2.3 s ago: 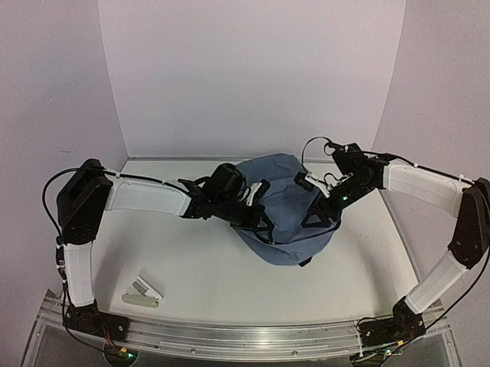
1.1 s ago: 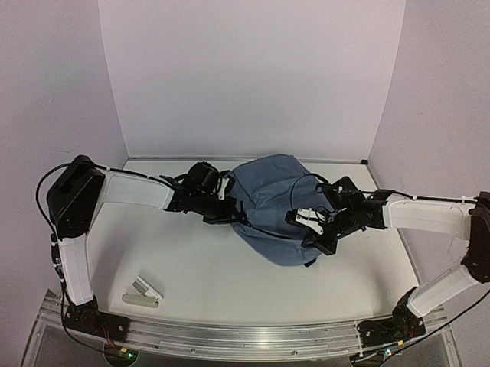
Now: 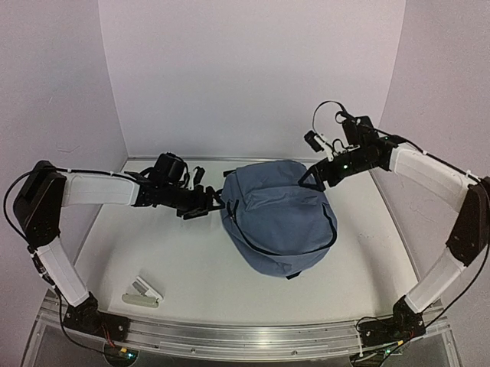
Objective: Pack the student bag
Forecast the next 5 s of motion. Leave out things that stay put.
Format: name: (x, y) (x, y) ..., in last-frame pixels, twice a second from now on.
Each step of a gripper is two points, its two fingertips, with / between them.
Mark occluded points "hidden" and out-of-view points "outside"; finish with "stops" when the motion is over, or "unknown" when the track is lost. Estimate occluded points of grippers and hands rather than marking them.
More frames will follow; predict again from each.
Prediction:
blue backpack: (279, 217) (278, 218) (266, 227) (267, 232) (270, 234) (274, 242) stops
robot's left gripper: (208, 213)/(225, 207) (237, 244)/(247, 241) (226, 214)/(234, 211) (202, 224)/(219, 217) (204, 259)/(221, 254) (216, 222)/(227, 216) (209, 209)/(224, 204) (215, 235)/(228, 238) (205, 224)/(218, 225) (199, 221)/(213, 223) (205, 225)/(220, 232)
robot's right gripper: (298, 185)/(312, 175) (307, 209)/(320, 207) (278, 260)/(286, 255) (298, 187)/(312, 183) (296, 201)/(309, 198) (312, 232)/(323, 230) (305, 213)/(315, 207) (263, 245)/(270, 237) (248, 252)/(257, 242) (254, 243)/(255, 242) (259, 230)/(259, 230)

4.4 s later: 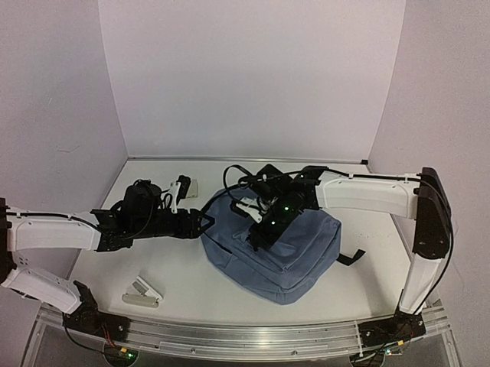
robot's left gripper: (199, 220)/(213, 221) (204, 226)/(218, 232) (205, 218)/(220, 225) (201, 217)/(215, 223) (206, 226)/(220, 234) (222, 226)/(235, 239) (235, 226)/(243, 236) (237, 233)/(238, 234) (242, 240)/(242, 240) (264, 247)/(265, 248) (280, 251)/(282, 254)
robot's right gripper: (254, 244)/(255, 242) (258, 232)/(259, 231) (255, 230)/(258, 230) (249, 240)/(256, 236) (257, 238)/(259, 237) (258, 226)/(258, 226) (262, 223)/(262, 223) (282, 207)/(283, 207) (297, 196)/(297, 196) (289, 189)/(289, 188) (266, 193)/(267, 192)

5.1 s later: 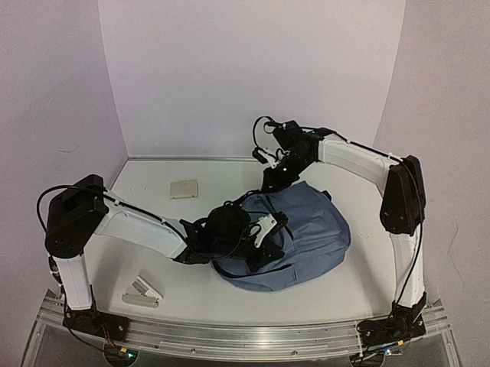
pale green and white stapler: (143, 294) (143, 294) (143, 294) (143, 294) (143, 294) (144, 292) (147, 288) (155, 274) (172, 240) (188, 207) (198, 194)
robot's left gripper: (280, 251)/(282, 255) (222, 233)/(242, 243) (166, 260)/(194, 272) (136, 266)/(170, 269) (120, 285)/(147, 270) (133, 287)/(150, 273) (140, 288)/(153, 276) (142, 251)/(148, 247) (153, 220)/(160, 218) (192, 171)/(199, 168) (203, 168)/(210, 164)
robot's right gripper: (264, 191)/(267, 190) (278, 177)/(295, 171) (283, 182)/(300, 177) (283, 187)/(299, 181) (282, 187)/(299, 182) (282, 187)/(299, 182) (282, 187)/(299, 182) (281, 187)/(298, 182) (280, 188)/(295, 184) (237, 196)/(250, 199) (218, 190)/(232, 197)

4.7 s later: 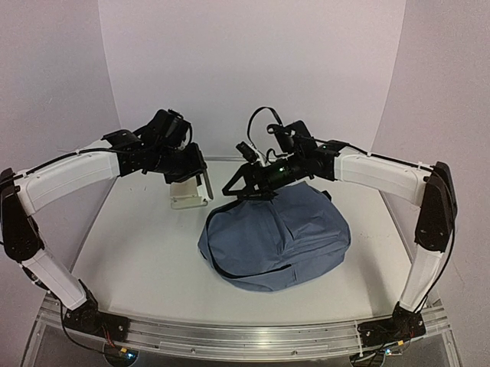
pale green and white stapler: (195, 193) (201, 194) (206, 195) (218, 185) (238, 142) (236, 132) (231, 139) (227, 144) (223, 150) (189, 175) (170, 200)
robot's left gripper: (198, 171)/(205, 167) (205, 170)/(212, 167) (212, 170)/(219, 166) (202, 172)/(222, 159) (195, 166)/(209, 144) (220, 159)/(225, 140) (221, 147)/(222, 139) (219, 148)/(221, 135) (219, 141)/(220, 133) (177, 159)/(183, 153) (153, 183)/(162, 180)
robot's right gripper: (225, 192)/(239, 197) (216, 192)/(229, 199) (213, 186)/(221, 191) (218, 182)/(222, 185) (251, 131)/(254, 137) (245, 126)/(246, 133) (238, 135)/(237, 142) (233, 141)/(233, 147) (231, 141)/(230, 148) (237, 159)/(244, 180) (242, 164)/(252, 181)

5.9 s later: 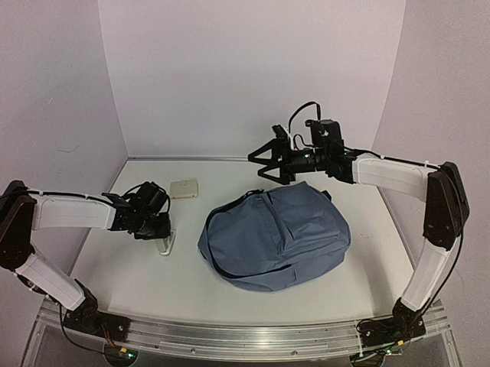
pale green and white stapler: (165, 241) (166, 245) (167, 245) (168, 246) (169, 246) (169, 241) (170, 232) (170, 230) stops
robot's left gripper: (158, 230)/(166, 229) (163, 237)/(172, 236) (161, 237)/(181, 235) (162, 238)/(182, 235) (168, 246)/(177, 245) (167, 243)/(176, 241) (169, 228)/(177, 226) (169, 227)/(178, 225) (169, 225)/(178, 223) stops
robot's right gripper: (249, 159)/(258, 174) (249, 159)/(258, 174) (249, 160)/(258, 176) (250, 161)/(258, 176) (251, 167)/(261, 180) (267, 195)/(287, 196) (282, 205)/(299, 197) (269, 225)/(285, 210) (278, 221)/(284, 215) (286, 212)/(294, 203) (276, 234)/(288, 220)

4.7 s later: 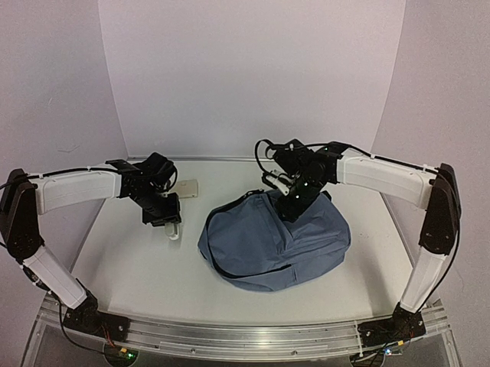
pale green and white stapler: (171, 226) (171, 226) (183, 217) (195, 208) (204, 201) (203, 203) (203, 203) (203, 203) (203, 204) (219, 204) (251, 213)
robot's left gripper: (171, 223)/(180, 221) (171, 223)/(180, 221) (179, 216)/(188, 213) (208, 200)/(215, 196) (208, 198)/(214, 194) (206, 201)/(213, 197) (206, 202)/(213, 198) (206, 202)/(212, 198) (206, 202)/(212, 198) (213, 199)/(219, 195) (261, 215)/(265, 211)
robot's right gripper: (281, 218)/(292, 207) (279, 234)/(288, 223) (287, 217)/(288, 216) (288, 210)/(292, 207) (287, 218)/(294, 209) (285, 196)/(291, 188) (279, 224)/(291, 209) (287, 217)/(293, 208) (288, 207)/(292, 202) (287, 202)/(287, 201) (284, 201)/(284, 200)

